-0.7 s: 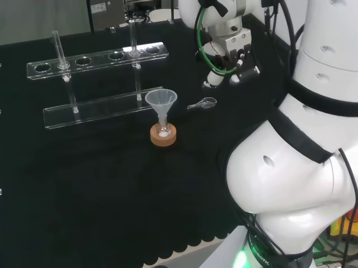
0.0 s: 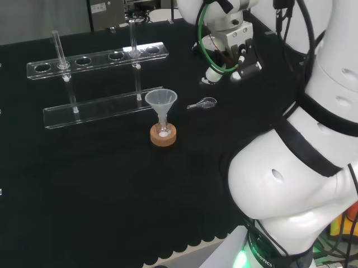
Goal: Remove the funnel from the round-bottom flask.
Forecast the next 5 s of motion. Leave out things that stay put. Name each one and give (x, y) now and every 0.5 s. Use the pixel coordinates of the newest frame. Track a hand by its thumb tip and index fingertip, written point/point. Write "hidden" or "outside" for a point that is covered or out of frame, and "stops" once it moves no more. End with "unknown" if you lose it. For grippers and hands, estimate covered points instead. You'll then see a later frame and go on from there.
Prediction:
translucent plastic funnel: (162, 104) (162, 104) (162, 104) (162, 104) (162, 104) (162, 104) (161, 104) (161, 104) (160, 104) (159, 99) (158, 95)
five-fingered robot hand: (201, 83)/(194, 51) (184, 88)/(173, 55) (167, 94)/(153, 59) (161, 97)/(146, 65) (159, 104)/(142, 73) (161, 109)/(142, 80) (162, 111)/(141, 87) (164, 112)/(142, 92) (165, 112)/(142, 96) (164, 108)/(142, 91) (164, 104)/(143, 86)

